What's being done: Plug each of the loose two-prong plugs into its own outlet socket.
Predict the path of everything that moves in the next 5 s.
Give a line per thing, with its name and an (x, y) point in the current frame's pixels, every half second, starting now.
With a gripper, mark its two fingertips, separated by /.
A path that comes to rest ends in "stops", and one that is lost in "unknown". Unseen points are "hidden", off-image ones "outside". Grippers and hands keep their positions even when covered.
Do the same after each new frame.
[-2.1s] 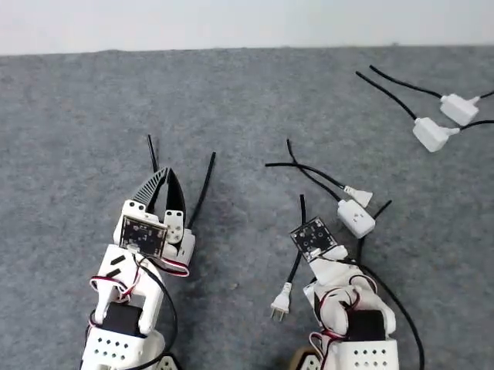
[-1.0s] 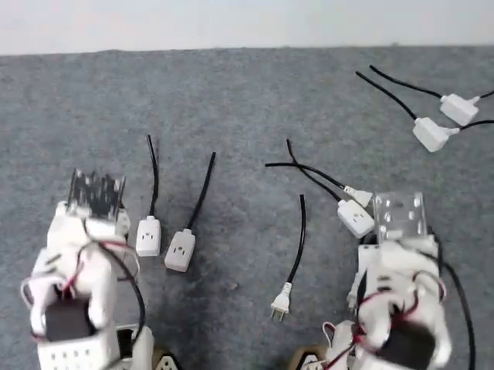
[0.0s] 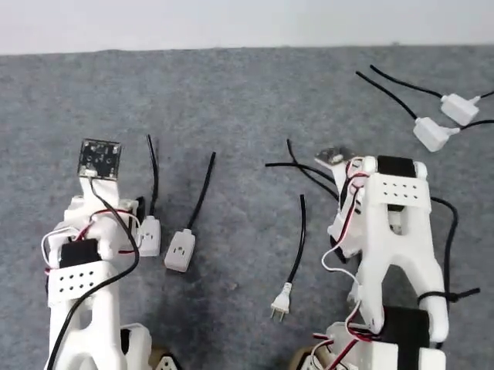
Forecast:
white outlet socket with black cord: (339, 200) (336, 202) (333, 204) (330, 207) (277, 210) (241, 211) (236, 217) stops
white two-prong plug with black cord: (326, 178) (325, 179) (324, 179) (323, 180) hidden (304, 205) (304, 205) (304, 205) (304, 205) (304, 205) (293, 198)
white two-prong plug with black cord: (294, 268) (294, 268) (294, 268) (294, 268) (288, 268) (286, 269) stops
white two-prong plug with black cord: (361, 264) (357, 262) (354, 260) (350, 258) (350, 258) (350, 258) (350, 258) (350, 258) (350, 258) (351, 261) (347, 257)
right gripper: (342, 234)/(370, 217) (340, 235)/(367, 219) (337, 236)/(363, 220) (335, 237)/(359, 222) (285, 241)/(306, 225) (248, 243)/(270, 226) (242, 248)/(267, 231) (295, 216)/(321, 203) (338, 237)/(366, 230) (333, 230)/(361, 217) (325, 219)/(346, 208)

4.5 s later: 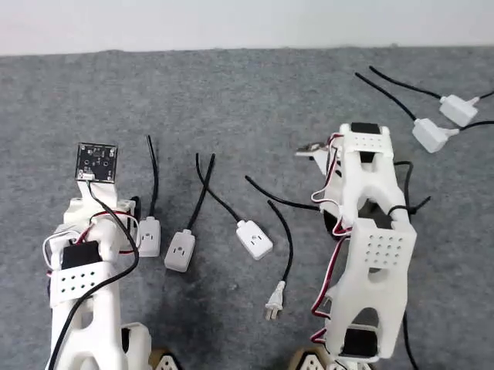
white two-prong plug with black cord: (304, 205) (293, 198) (282, 191) (264, 179) (226, 158) (204, 174) (200, 200) (208, 200) (215, 200) (216, 206) (212, 214)
white two-prong plug with black cord: (351, 261) (347, 257) (343, 253) (333, 243) (297, 216) (263, 212) (245, 214) (243, 210) (240, 207) stops
left gripper: (107, 202)/(137, 197) (107, 202)/(137, 197) (107, 202)/(137, 197) (107, 202)/(137, 197) (110, 202)/(140, 198) (135, 200)/(166, 202) (169, 194)/(200, 204) (179, 187)/(212, 199) (190, 180)/(223, 194) (187, 183)/(221, 198) (189, 189)/(222, 206)
right gripper: (333, 230)/(361, 217) (325, 219)/(346, 208) (317, 209)/(331, 199) (304, 193)/(312, 185) (274, 171)/(281, 162) (250, 184)/(258, 175) (238, 208)/(245, 199) (242, 209)/(249, 200) (245, 211)/(253, 201) (246, 214)/(254, 205) (243, 220)/(251, 211)

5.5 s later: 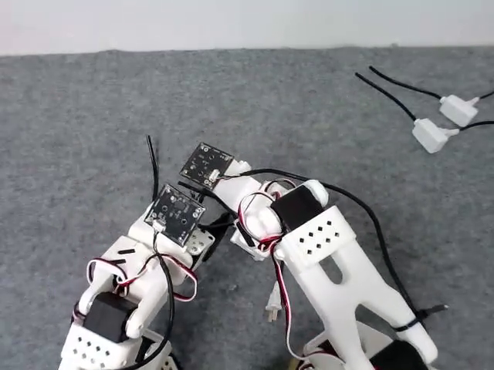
white two-prong plug with black cord: (210, 223) (210, 217) (206, 197) (200, 201) (204, 214) (206, 215) (214, 219) (214, 219) (218, 222) (229, 223) (234, 227)
left gripper: (198, 194)/(229, 210) (190, 193)/(223, 208) (211, 209)/(241, 228) (215, 213)/(243, 233) (197, 203)/(228, 220) (193, 200)/(225, 215) (175, 189)/(209, 195) (173, 184)/(207, 194) (193, 196)/(225, 209) (196, 190)/(229, 206) (188, 193)/(223, 208)
right gripper: (239, 227)/(246, 218) (238, 224)/(245, 215) (225, 207)/(232, 198) (215, 214)/(223, 205) (218, 228)/(226, 219) (224, 227)/(232, 218) (245, 221)/(253, 212) (243, 219)/(251, 210) (244, 222)/(251, 213) stops

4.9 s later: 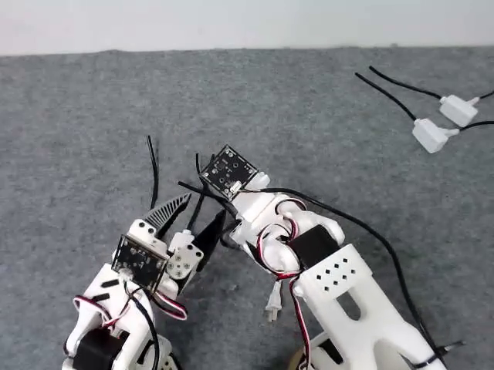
white two-prong plug with black cord: (234, 227) (233, 227) (225, 220) (216, 223) (204, 231) (213, 233) (220, 237) (256, 240) (268, 248) (259, 251) (247, 260)
left gripper: (191, 193)/(226, 210) (178, 190)/(212, 200) (189, 194)/(223, 209) (194, 196)/(227, 212) (194, 196)/(227, 212) (177, 190)/(210, 200) (173, 187)/(207, 196) stops
right gripper: (243, 224)/(251, 214) (243, 224)/(251, 214) (235, 208)/(243, 198) (224, 206)/(232, 197) (211, 215)/(219, 206) (221, 220)/(228, 210) (229, 228)/(237, 219) (268, 238)/(277, 229) (281, 247)/(290, 239) (281, 254)/(295, 243) (274, 259)/(294, 246)

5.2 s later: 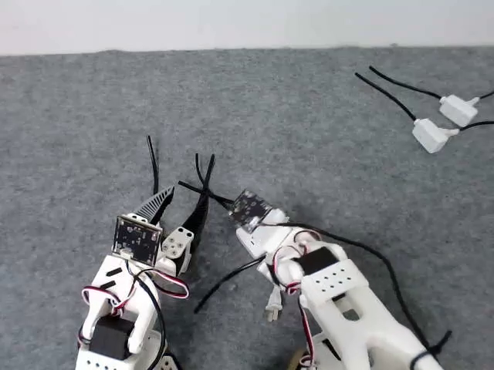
white outlet socket with black cord: (237, 219) (233, 214) (233, 214) (233, 214) (229, 216) (225, 218) (220, 219) (217, 221) stops
white two-prong plug with black cord: (246, 267) (242, 265) (256, 259) (262, 259) (261, 248) (260, 233) (259, 219) (249, 150) (223, 103) (177, 111) (131, 119)
white two-prong plug with black cord: (277, 268) hidden (296, 264) (296, 264) (296, 264) (296, 264) (296, 264) (296, 264) (296, 264) hidden hidden
white two-prong plug with black cord: (239, 206) (245, 206) (248, 206) (249, 207) (249, 208) (250, 210) stops
left gripper: (174, 186)/(208, 194) (174, 186)/(208, 194) (174, 186)/(208, 194) (174, 186)/(208, 194) (174, 186)/(208, 194) (174, 186)/(208, 194) (174, 186)/(208, 194) (175, 186)/(209, 195) (176, 183)/(211, 194) (176, 173)/(215, 189) (175, 163)/(218, 183)
right gripper: (272, 262)/(292, 249) (266, 261)/(286, 244) (283, 262)/(303, 248) (293, 265)/(309, 251) (290, 254)/(304, 242) (286, 239)/(297, 228) (281, 224)/(290, 215) (272, 175)/(281, 167) (252, 144)/(261, 135) (215, 153)/(225, 144) (179, 163)/(188, 153)

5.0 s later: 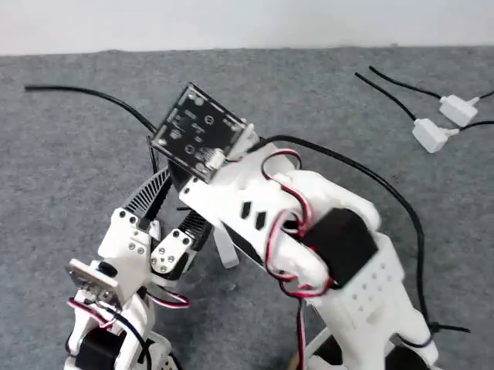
white outlet socket with black cord: (216, 222) (216, 222) (216, 222) (216, 222) (216, 222) (216, 222) (216, 222) (216, 222) (224, 220) (230, 219) (230, 219)
white two-prong plug with black cord: (131, 119) (200, 194) (219, 220) (219, 192) (220, 178) (225, 183) (201, 192) hidden hidden (228, 199) (237, 207)
left gripper: (175, 163)/(218, 183) (167, 158)/(207, 179) (167, 159)/(208, 179) (180, 188)/(215, 204) (155, 192)/(189, 199) (109, 193)/(144, 187) (88, 197)/(122, 192) (93, 195)/(126, 191) stops
right gripper: (179, 163)/(188, 153) (194, 187)/(203, 177) (194, 189)/(203, 178) (203, 179)/(212, 169) (215, 178)/(224, 169) (227, 187)/(236, 180) (203, 199)/(211, 190) (193, 222)/(201, 214) (210, 211)/(218, 203) (232, 207)/(241, 198) (240, 215)/(249, 207)

